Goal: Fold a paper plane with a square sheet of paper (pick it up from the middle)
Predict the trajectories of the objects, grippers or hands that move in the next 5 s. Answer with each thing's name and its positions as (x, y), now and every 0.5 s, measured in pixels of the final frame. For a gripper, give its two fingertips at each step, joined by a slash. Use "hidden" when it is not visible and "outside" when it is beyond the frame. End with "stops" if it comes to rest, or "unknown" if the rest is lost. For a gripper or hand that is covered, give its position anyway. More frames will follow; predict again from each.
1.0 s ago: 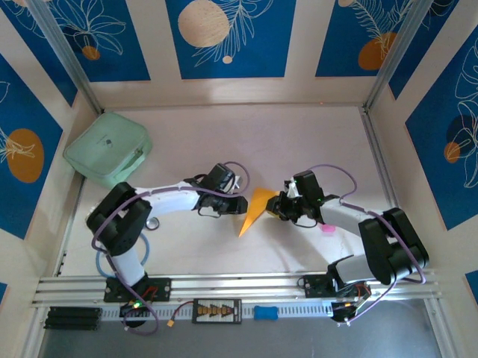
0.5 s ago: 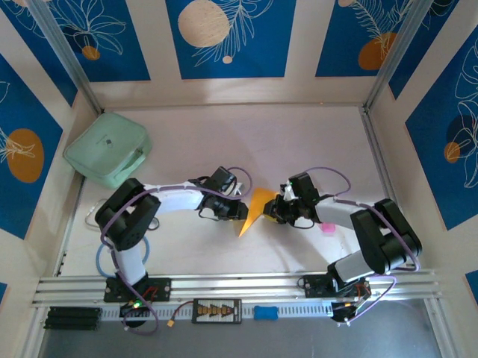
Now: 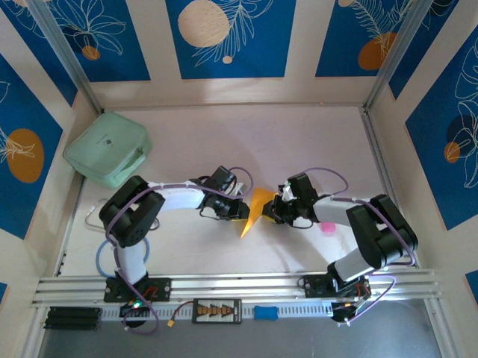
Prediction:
orange paper plane: (258, 207) (258, 207) (258, 208) (250, 205) (238, 201) (226, 196) (226, 196) (227, 197) (226, 197) (229, 197) (233, 197)
robot's left gripper: (244, 219)/(248, 218) (247, 219)/(252, 219) (247, 222)/(252, 221) (251, 221)/(251, 221) (232, 205)/(232, 205) (223, 208)/(224, 208) (223, 209)/(225, 209) (223, 210)/(226, 211) (222, 212)/(226, 212) (224, 212)/(229, 213) (224, 212)/(233, 214)

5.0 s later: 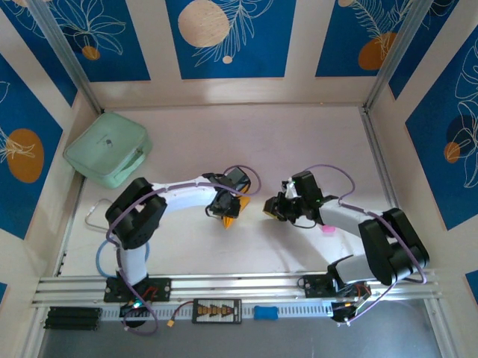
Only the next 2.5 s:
robot's left gripper: (224, 212)/(233, 214) (225, 211)/(235, 212) (225, 207)/(236, 207) (216, 194)/(231, 193) (143, 174)/(171, 169) (136, 178)/(162, 178)
robot's right gripper: (264, 209)/(267, 211) (271, 206)/(274, 208) (274, 206)/(277, 209) (281, 200)/(288, 203) (307, 180)/(332, 182) (301, 171)/(323, 169)

